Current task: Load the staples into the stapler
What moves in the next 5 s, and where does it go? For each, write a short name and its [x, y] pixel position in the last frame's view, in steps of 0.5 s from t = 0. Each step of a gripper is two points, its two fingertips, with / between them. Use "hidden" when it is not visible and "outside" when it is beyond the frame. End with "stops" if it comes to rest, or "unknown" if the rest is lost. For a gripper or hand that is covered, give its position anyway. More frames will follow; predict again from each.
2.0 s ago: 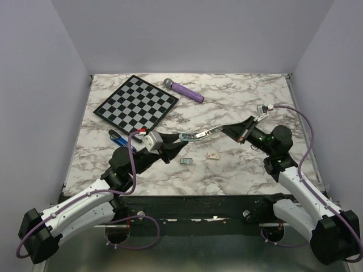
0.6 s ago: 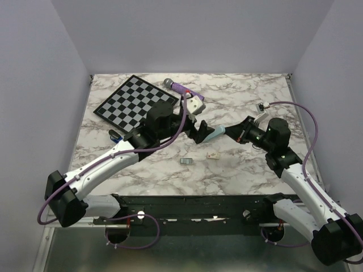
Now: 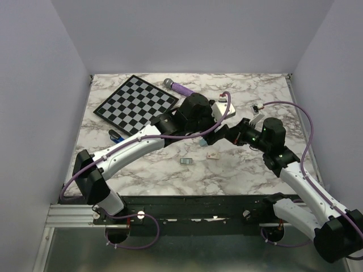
light blue stapler: [213, 138] [213, 138] [210, 139] [203, 142] [202, 143] [204, 137] [204, 140] [202, 142] [203, 137] stops
robot's left gripper: [216, 121]/[224, 137] [219, 132]/[220, 136] [199, 131]/[202, 135] [185, 139]/[188, 143] [184, 138]/[187, 142] [189, 128]/[192, 132] [188, 133]/[191, 137] [184, 136]/[187, 140] [185, 131]/[188, 136] stops

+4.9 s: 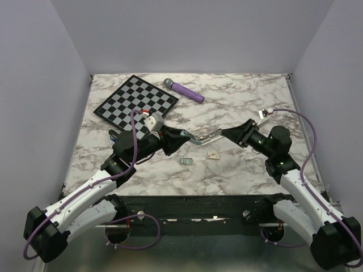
light blue stapler: [203, 137] [201, 141] [193, 138] [180, 128] [189, 130] [200, 144] [202, 153] [202, 156] [202, 157] [201, 149] [200, 138]
robot's left gripper: [185, 130]/[189, 135] [185, 132]/[189, 135] [180, 139]/[184, 142] [167, 121]/[172, 123] [174, 121]/[178, 125] [191, 131]/[193, 137] [194, 140]/[195, 146] [194, 142]/[195, 148] [194, 142]/[195, 148] [188, 131]/[193, 149] [152, 107]/[172, 118]
robot's right gripper: [221, 131]/[224, 133] [218, 135]/[218, 135] [217, 137]/[217, 138] [218, 130]/[221, 132] [217, 135]/[223, 131] [207, 154]/[208, 143] [201, 155]/[201, 148] [198, 157]/[198, 152] [198, 154]/[198, 154] [199, 152]/[199, 152] [204, 137]/[204, 137]

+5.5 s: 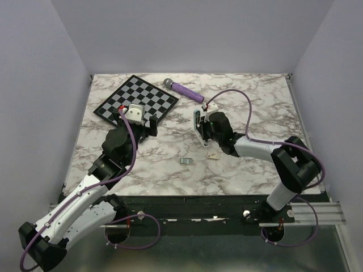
robot's left gripper: [132, 108]/[155, 114] [132, 109]/[155, 114] [132, 109]/[155, 114] [132, 109]/[155, 114] [132, 109]/[155, 114] [129, 110]/[152, 113] [116, 111]/[140, 111] stops
robot's right gripper: [199, 128]/[199, 128] [194, 128]/[194, 128] [193, 130]/[194, 129] [192, 131]/[195, 129] [189, 128]/[201, 123] [183, 143]/[196, 136] [173, 156]/[181, 148] [176, 166]/[181, 159] [180, 161]/[184, 155] [190, 162]/[194, 158] [190, 163]/[194, 160]

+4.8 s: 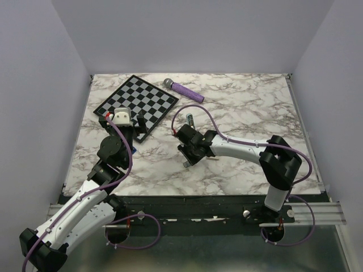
robot's left gripper: [116, 111]/[140, 111] [116, 111]/[140, 111] [117, 111]/[140, 111] [117, 111]/[141, 111] [117, 111]/[141, 111] [129, 99]/[152, 98] [134, 100]/[155, 100] stops
robot's right gripper: [191, 162]/[194, 159] [191, 163]/[194, 161] [192, 163]/[195, 161] [193, 161]/[193, 161] [192, 155]/[192, 154] [199, 137]/[200, 137] [196, 133]/[197, 132] [197, 137]/[198, 136] stops

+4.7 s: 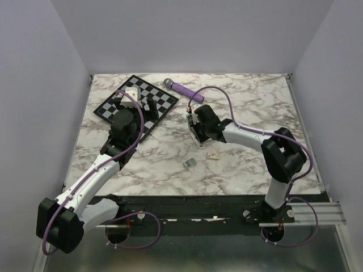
robot's left gripper: [134, 99]/[155, 100] [134, 99]/[154, 100] [134, 100]/[154, 100] [134, 100]/[155, 100] [148, 101]/[168, 104] [168, 101]/[185, 104] [175, 111]/[191, 114] [182, 113]/[192, 116] [185, 115]/[191, 117] [188, 116]/[192, 117] [197, 127]/[201, 129]
robot's right gripper: [198, 137]/[198, 136] [198, 137]/[199, 136] [197, 138]/[200, 136] [199, 136]/[204, 133] [201, 146]/[210, 141] [198, 144]/[206, 140] [198, 143]/[203, 140] stops

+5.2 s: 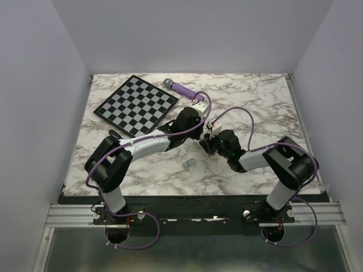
light blue stapler: [198, 138] hidden [198, 138] [198, 138] [198, 138] [198, 138] [198, 138] [213, 132] [237, 128] stops
robot's left gripper: [199, 129]/[203, 131] [205, 136]/[207, 137] [191, 124]/[201, 126] [146, 98]/[166, 99] [134, 101]/[155, 103] [133, 101]/[154, 103] [133, 101]/[155, 103] [133, 101]/[155, 103] [133, 101]/[154, 103] [132, 106]/[153, 105] [121, 132]/[138, 124]
robot's right gripper: [200, 142]/[202, 141] [200, 143]/[202, 141] [199, 144]/[209, 137] [198, 136]/[209, 129] [199, 141]/[208, 136] [199, 144]/[203, 141] [201, 145]/[205, 142] [219, 137]/[223, 135] [237, 133]/[244, 133] [236, 127]/[251, 127] [223, 136]/[236, 134]

